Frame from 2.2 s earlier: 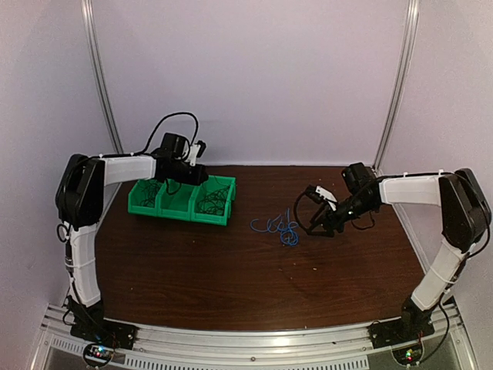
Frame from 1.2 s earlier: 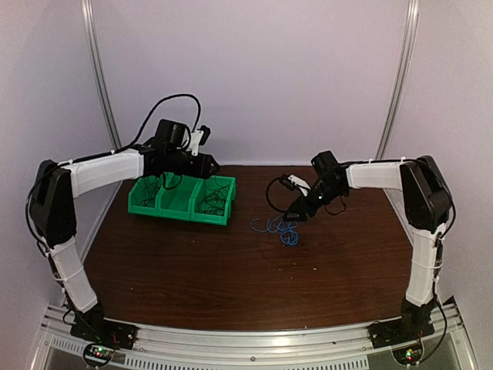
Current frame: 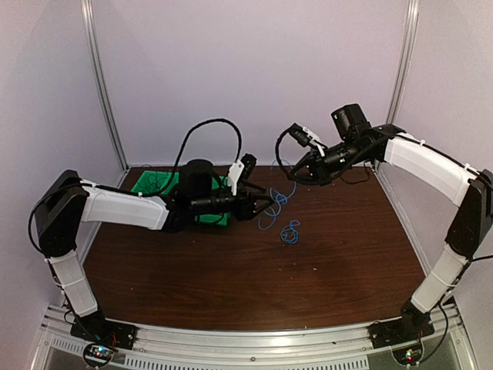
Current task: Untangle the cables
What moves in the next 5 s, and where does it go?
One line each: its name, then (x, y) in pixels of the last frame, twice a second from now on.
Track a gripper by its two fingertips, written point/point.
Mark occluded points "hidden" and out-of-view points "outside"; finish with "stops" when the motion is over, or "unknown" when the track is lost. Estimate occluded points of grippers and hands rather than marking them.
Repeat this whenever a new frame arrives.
blue cable: (277, 197) (282, 187) (283, 188) (284, 190) (285, 187) (287, 180) (286, 167) (225, 186) (176, 157) (186, 163) (191, 163)
robot's left gripper: (265, 191)/(273, 200) (274, 203)/(279, 214) (273, 206)/(278, 216) (278, 204)/(282, 213) (288, 209)/(290, 215) (277, 230)/(277, 231) (238, 210)/(238, 210) (217, 156)/(217, 156) (180, 133)/(180, 133) (178, 151)/(178, 151) (175, 140)/(175, 140)
robot's right gripper: (289, 177)/(289, 177) (291, 169)/(291, 169) (291, 168)/(291, 168) (291, 167)/(291, 167) (291, 166)/(291, 166) (312, 141)/(312, 141) (324, 133)/(329, 130) (297, 167)/(300, 160) (311, 219)/(316, 207) stops

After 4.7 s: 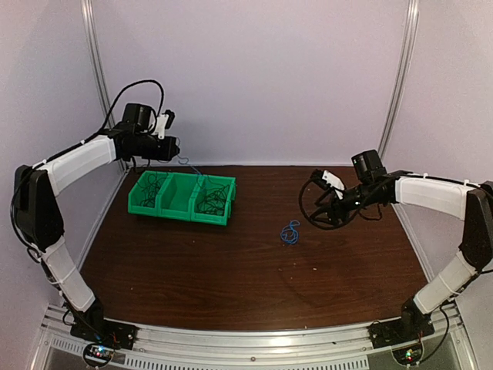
blue cable: (190, 166) (192, 162) (194, 157) (181, 158) (183, 184) (184, 196) (184, 197) hidden hidden hidden (184, 197)
robot's left gripper: (178, 152)/(178, 152) (174, 135)/(174, 135) (182, 138)/(182, 138) (174, 140)/(175, 140) (175, 166)/(175, 166) (171, 177)/(182, 176) (175, 149)/(184, 150) (229, 205)/(235, 208) (253, 219)/(260, 221) (269, 229)/(276, 231) (275, 228)/(280, 231)
robot's right gripper: (311, 218)/(316, 205) (311, 219)/(316, 206) (311, 219)/(316, 206) (311, 219)/(316, 206) (311, 219)/(316, 206) (311, 221)/(316, 208) (308, 227)/(313, 216) (294, 224)/(299, 218) (298, 222)/(298, 222) (301, 223)/(302, 219) (295, 232)/(296, 227)

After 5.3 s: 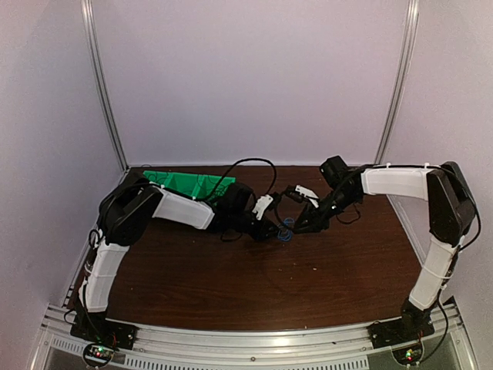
blue cable: (285, 230) (282, 230) (280, 229) (278, 229) (279, 227) (285, 201) (283, 199) (294, 213) (297, 209) stops
robot's left gripper: (277, 230)/(280, 233) (279, 233)/(279, 233) (277, 235)/(277, 235) (279, 229)/(279, 229) (272, 229)/(273, 229) (254, 227)/(259, 232) (267, 232)/(274, 236) (277, 228)/(282, 231) (290, 225)/(297, 228) (286, 218)/(294, 219) (292, 211)/(293, 211)
robot's right gripper: (294, 232)/(296, 227) (291, 239)/(294, 233) (279, 245)/(282, 236) (279, 238)/(280, 236) (286, 229)/(286, 229) (288, 175)/(288, 175) (285, 191)/(285, 191) (304, 202)/(304, 202) (306, 196)/(306, 196) stops

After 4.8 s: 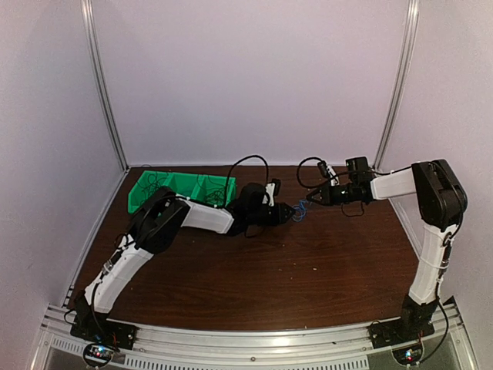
blue cable: (300, 210) (296, 206) (293, 192) (290, 179) (272, 170) (217, 171) (159, 164) (199, 153) (190, 142) (179, 131) (169, 120)
robot's left gripper: (290, 212)/(294, 212) (277, 214)/(277, 214) (255, 197)/(255, 197) (231, 167)/(231, 167) (207, 173)/(207, 173) (173, 148)/(173, 148) (161, 104)/(161, 104) (160, 91)/(160, 91) (158, 73)/(158, 73) (152, 74)/(152, 74) (145, 59)/(145, 59)
robot's right gripper: (308, 197)/(308, 197) (326, 187)/(326, 187) (363, 167)/(363, 167) (369, 173)/(369, 173) (369, 175)/(369, 175) (357, 175)/(358, 175) (347, 168)/(352, 168) (346, 180)/(351, 180) (345, 183)/(350, 183) stops

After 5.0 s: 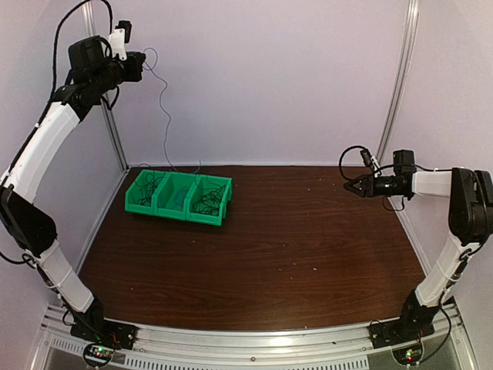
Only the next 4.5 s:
blue cable: (168, 119) (164, 125) (159, 135) (168, 152) (178, 174) (179, 190) (180, 196) stops
robot's left gripper: (144, 57)/(144, 57) (140, 60)/(140, 60) (139, 78)/(139, 78) (153, 104)/(153, 104) (169, 157)/(169, 157) (162, 164)/(162, 164) (176, 186)/(176, 186) (179, 189)/(179, 189) (175, 194)/(179, 195) (158, 167)/(172, 169)

